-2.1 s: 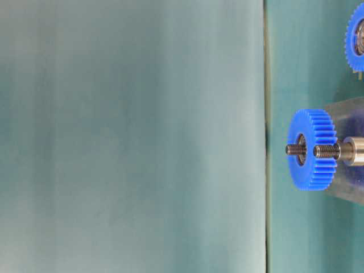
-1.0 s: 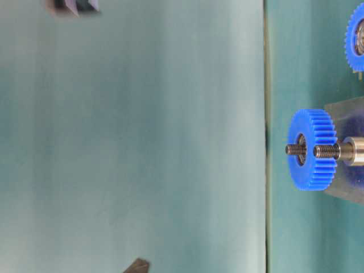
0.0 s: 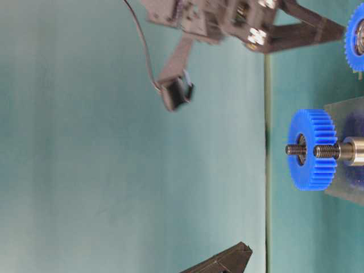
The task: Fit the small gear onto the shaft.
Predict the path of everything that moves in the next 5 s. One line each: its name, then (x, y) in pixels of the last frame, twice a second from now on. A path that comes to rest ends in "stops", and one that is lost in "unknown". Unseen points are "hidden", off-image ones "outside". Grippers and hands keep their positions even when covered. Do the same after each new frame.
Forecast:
small blue gear: (363, 37) (363, 37) (350, 43) (308, 73) (311, 115) (313, 156) (314, 154) (315, 153) (319, 152) (329, 151) (329, 151)
robot's left gripper: (229, 263) (231, 262) (231, 259) (231, 259) (237, 267) outside stops
robot's right gripper: (319, 29) (344, 29) (345, 29) (264, 78) (273, 141) (283, 151) (283, 145) (286, 146) (285, 146) (284, 145) (259, 160)

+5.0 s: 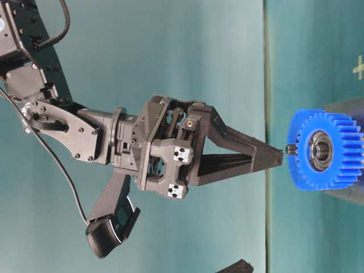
robot's right gripper: (258, 160) (282, 158) (312, 78) (271, 152) (286, 162) (288, 118) (253, 160) (283, 152) (294, 107) (260, 147) (295, 153)

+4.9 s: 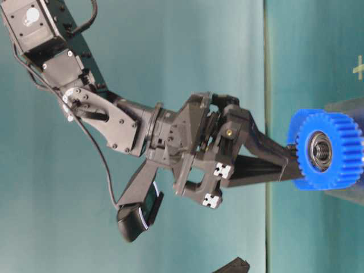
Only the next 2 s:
robot's right gripper: (293, 161) (309, 99) (265, 153) (290, 159) (294, 125)

